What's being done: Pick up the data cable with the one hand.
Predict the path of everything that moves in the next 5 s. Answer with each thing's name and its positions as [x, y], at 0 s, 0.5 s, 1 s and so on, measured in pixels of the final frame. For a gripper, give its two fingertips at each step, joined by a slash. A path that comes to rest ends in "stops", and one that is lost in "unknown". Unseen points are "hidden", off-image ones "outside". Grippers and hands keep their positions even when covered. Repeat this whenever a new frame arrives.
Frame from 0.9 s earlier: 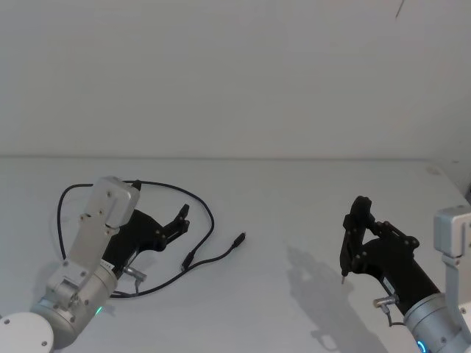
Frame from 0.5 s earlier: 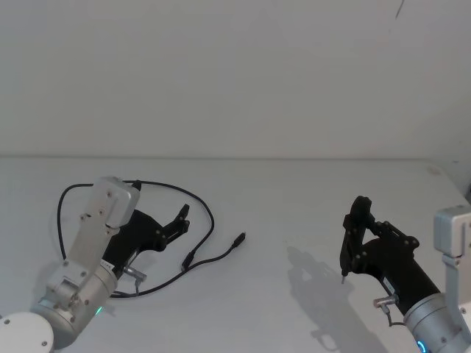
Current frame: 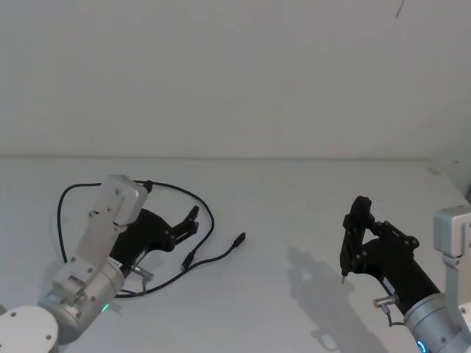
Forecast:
left gripper: [149, 182]/[197, 207] [184, 203]/[225, 229] [204, 228]/[242, 253] [210, 227]/[247, 251] [216, 226]/[252, 250] [222, 228]/[256, 253] [216, 232]/[250, 258] [211, 238]/[244, 267] [210, 248]/[241, 275] [215, 257]/[234, 275] [219, 267]/[225, 274]

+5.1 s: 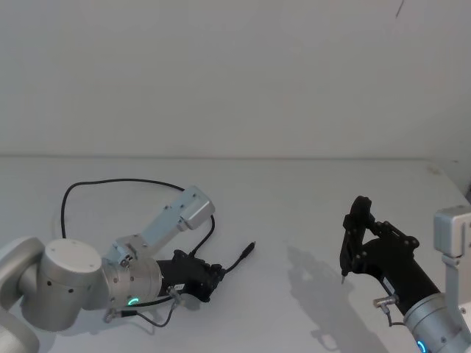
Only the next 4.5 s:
black data cable: [152, 242] [158, 243] [176, 247] [184, 249] [187, 250] stops
black test pen screwdriver: [353, 235] [353, 235] [353, 235] [357, 210] [359, 184] [359, 173] [358, 173] [359, 174] [355, 179] [352, 181]
left gripper: [219, 269]/[223, 274] [231, 263]/[235, 268] [261, 257]/[264, 263] [275, 258]/[277, 265] [281, 259]/[283, 267] stops
right gripper: [350, 217]/[364, 214] [350, 217]/[364, 214] [350, 217]/[364, 214] [355, 192]/[369, 190] [359, 165]/[373, 163] [360, 152]/[374, 151] [359, 153]/[373, 151] [360, 154]/[374, 152] [355, 157]/[369, 155] [353, 159]/[367, 157]

